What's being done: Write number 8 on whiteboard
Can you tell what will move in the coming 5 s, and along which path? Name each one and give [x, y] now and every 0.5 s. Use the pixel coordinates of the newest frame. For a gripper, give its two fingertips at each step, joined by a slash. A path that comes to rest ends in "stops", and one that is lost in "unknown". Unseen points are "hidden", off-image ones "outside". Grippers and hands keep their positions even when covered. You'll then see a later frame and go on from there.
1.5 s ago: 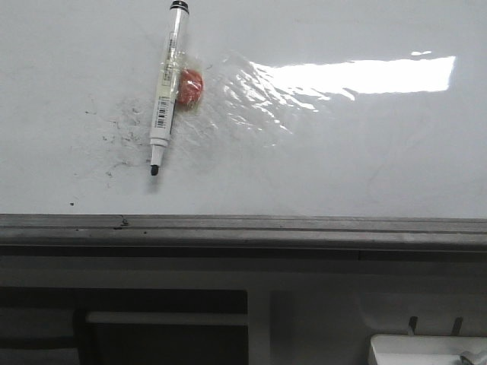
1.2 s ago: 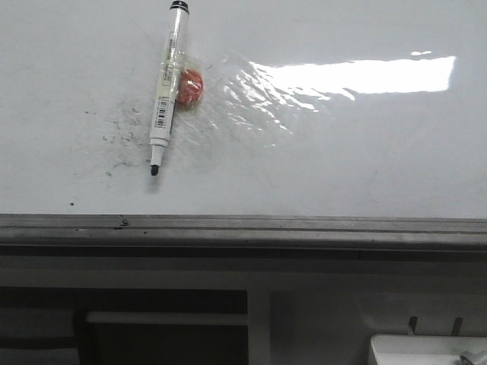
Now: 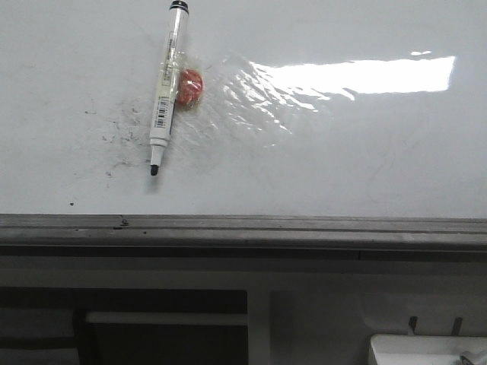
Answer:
white marker with taped red magnet: [170, 87] [170, 87] [170, 87] [170, 87] [170, 87] [175, 97] [157, 77] [134, 50] [113, 24] [205, 17] [297, 10]
left gripper: outside outside outside [124, 98]/[69, 119] [180, 122]/[162, 71] [179, 151]/[154, 68] [154, 155]/[136, 81] [126, 153]/[121, 94] [100, 151]/[108, 106] outside outside

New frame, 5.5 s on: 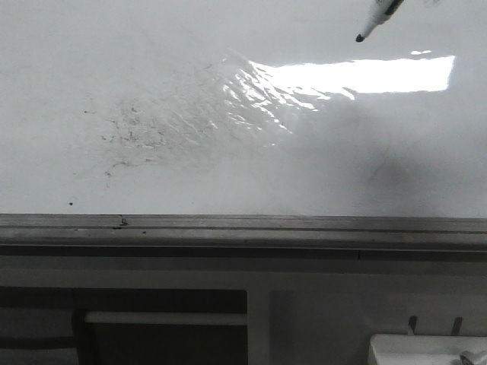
white marker with taped red magnet: [390, 3] [415, 19] [390, 58] [420, 80] [397, 80] [388, 21] hidden [224, 101] [213, 122] [203, 152] [202, 177]
left gripper: outside outside outside outside outside outside outside [50, 146]/[64, 95] [163, 220]/[125, 119] [239, 270]/[135, 121] [238, 302]/[148, 177]
right gripper: outside [431, 32]/[400, 8] [402, 73]/[366, 47] [422, 73]/[409, 64] [378, 94]/[400, 88] outside outside [181, 82]/[221, 78] [158, 105]/[204, 97] [141, 122]/[194, 110] outside

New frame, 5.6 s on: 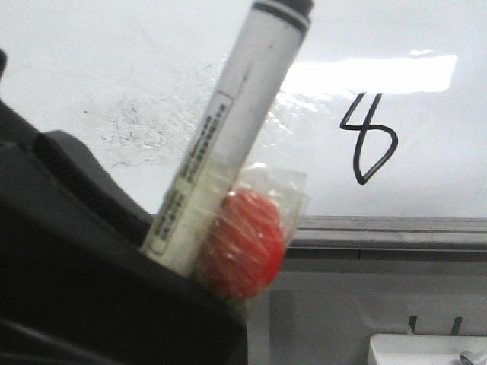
white marker with taped red magnet: [201, 208] [196, 147] [198, 94] [226, 82] [242, 101] [240, 135] [238, 169] stops
left gripper: [237, 341]/[164, 243] [221, 232]/[170, 165] [214, 141]/[183, 99] [241, 127]/[217, 86] [257, 138]/[231, 97] outside outside outside outside outside outside

